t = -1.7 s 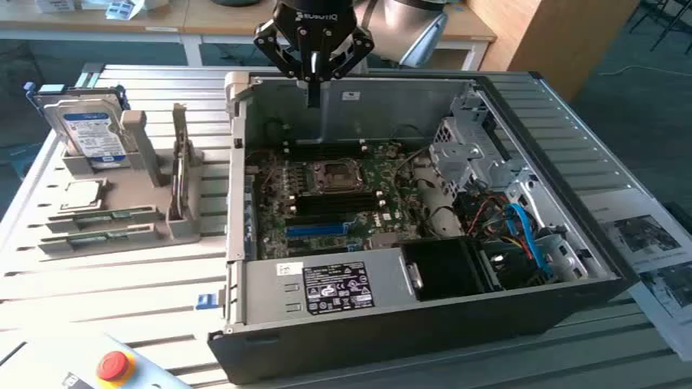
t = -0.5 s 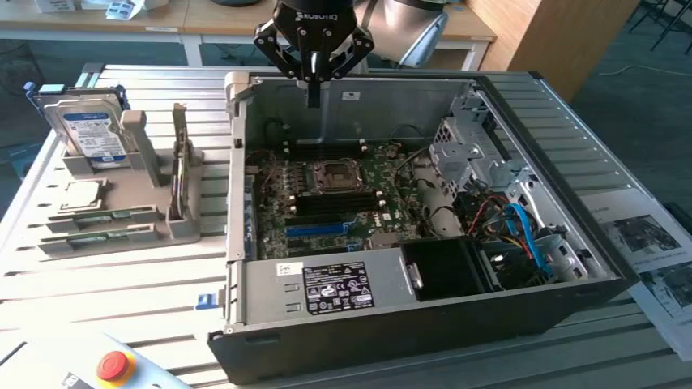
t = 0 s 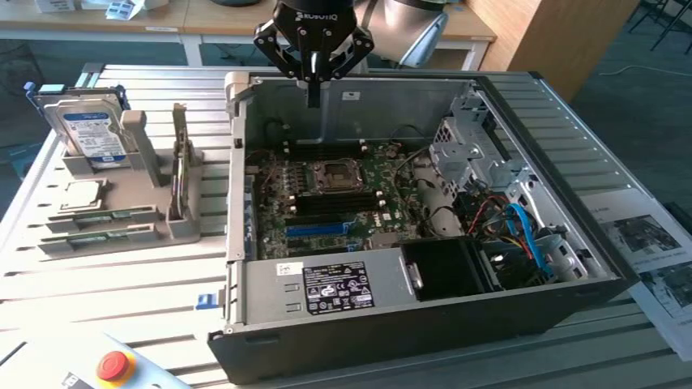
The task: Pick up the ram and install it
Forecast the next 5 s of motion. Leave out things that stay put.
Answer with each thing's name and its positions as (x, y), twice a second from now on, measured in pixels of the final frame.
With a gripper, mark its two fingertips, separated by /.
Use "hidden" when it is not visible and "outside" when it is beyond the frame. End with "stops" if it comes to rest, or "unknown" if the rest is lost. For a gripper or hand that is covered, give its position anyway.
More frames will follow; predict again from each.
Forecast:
gripper: (311, 104)/(311, 104) (308, 105)/(308, 105) (299, 105)/(298, 105) (287, 105)/(287, 105) (277, 105)/(277, 105) (267, 106)/(267, 105) (258, 106)/(258, 106) (248, 106)/(248, 106) (237, 106)/(237, 106) (226, 107)/(226, 107) (215, 107)/(215, 107)

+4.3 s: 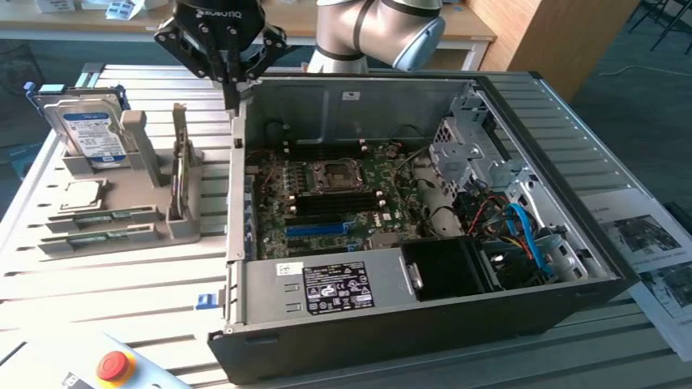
gripper: (231, 106)/(231, 106) (220, 107)/(220, 107) (209, 107)/(209, 107) (198, 107)/(198, 107) (187, 108)/(187, 107) (175, 108)/(175, 108) (162, 108)/(161, 108) (149, 109)/(149, 109) (136, 109)/(136, 109) (123, 109)/(122, 109) (108, 110)/(108, 110)

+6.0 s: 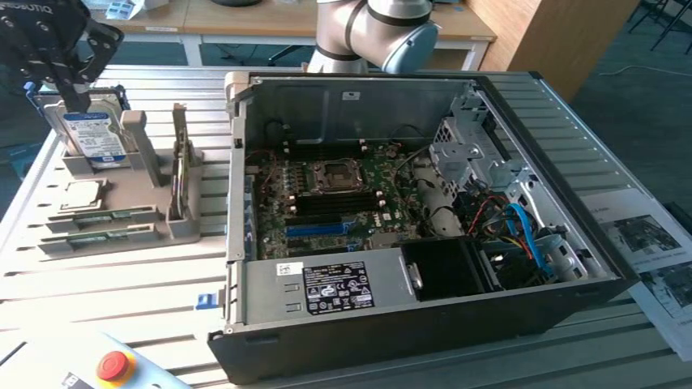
gripper: (81, 110)/(81, 110) (70, 111)/(70, 111) (69, 111)/(68, 111) (68, 111)/(68, 111) (70, 113)/(70, 113) (71, 115)/(71, 115) (71, 115)/(71, 115) (71, 115)/(71, 115) (69, 113)/(68, 113) (64, 112)/(64, 112) (61, 111)/(61, 111)

